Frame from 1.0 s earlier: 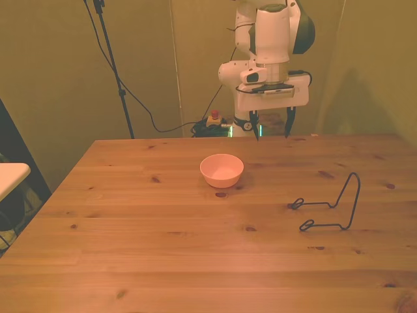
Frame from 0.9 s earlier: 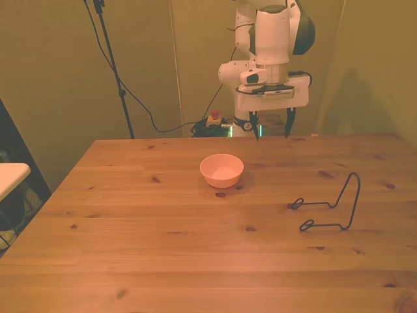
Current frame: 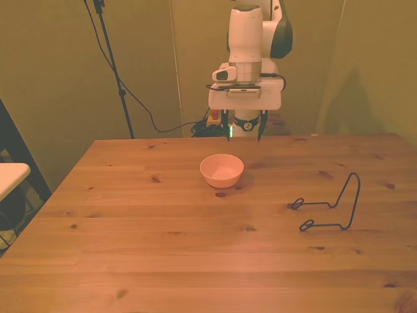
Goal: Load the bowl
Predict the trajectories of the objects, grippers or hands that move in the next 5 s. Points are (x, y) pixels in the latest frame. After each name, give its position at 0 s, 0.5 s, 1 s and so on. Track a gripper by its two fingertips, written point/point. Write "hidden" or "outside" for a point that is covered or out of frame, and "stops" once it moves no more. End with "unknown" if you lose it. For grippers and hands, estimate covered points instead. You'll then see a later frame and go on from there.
pink bowl: (222, 170) (222, 170) (222, 170) (222, 170) (222, 170) (220, 171) (226, 169) (274, 153) (301, 156) (313, 169) (324, 178)
gripper: (229, 138)/(256, 139) (223, 145)/(250, 147) (227, 167)/(254, 170) (227, 169)/(250, 172) (233, 171)/(245, 173) (238, 173)/(241, 173) (237, 166)/(237, 166) (277, 139)/(277, 139) (314, 136)/(314, 136) (325, 148)/(325, 148) (334, 157)/(334, 157)

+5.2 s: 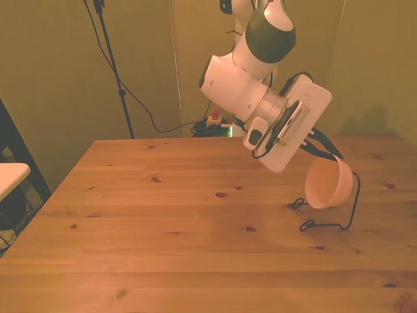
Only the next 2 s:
pink bowl: (328, 182) (330, 191) (329, 195) (328, 197) (330, 199)
gripper: (337, 160)/(337, 160) (338, 168)/(338, 168) (337, 174)/(337, 174) (336, 177)/(340, 172) (323, 176)/(335, 159)

